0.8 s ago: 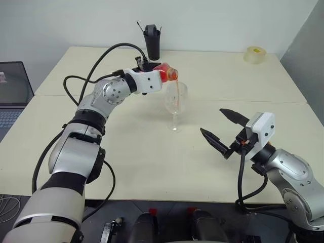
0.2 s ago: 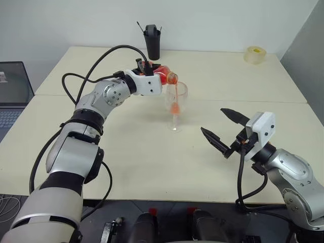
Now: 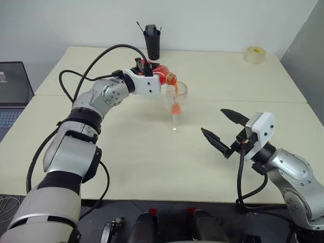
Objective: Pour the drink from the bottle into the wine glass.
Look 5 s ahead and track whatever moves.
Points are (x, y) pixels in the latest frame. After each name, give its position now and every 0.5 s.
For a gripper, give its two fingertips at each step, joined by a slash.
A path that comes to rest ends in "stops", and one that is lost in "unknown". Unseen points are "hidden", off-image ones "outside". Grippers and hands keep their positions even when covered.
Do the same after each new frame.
plastic bottle of red drink: (156, 71) (156, 68) (154, 64) (152, 61) (152, 59) (150, 59) (147, 61) (127, 80) (109, 104) (109, 107) (110, 107)
left gripper: (160, 63)/(155, 77) (160, 60)/(153, 74) (158, 56)/(151, 71) (156, 53)/(149, 68) (157, 50)/(149, 65) (153, 50)/(149, 65) (143, 54)/(149, 67) (118, 76)/(133, 82) (100, 100)/(117, 100) (100, 105)/(120, 106) (97, 106)/(118, 108)
right gripper: (201, 128)/(220, 109) (200, 128)/(220, 109) (200, 127)/(219, 109) (200, 126)/(218, 108) (199, 126)/(218, 107) (199, 124)/(217, 105) (196, 120)/(214, 99) (183, 107)/(199, 84) (168, 113)/(181, 90) (167, 124)/(179, 103) (170, 127)/(181, 105)

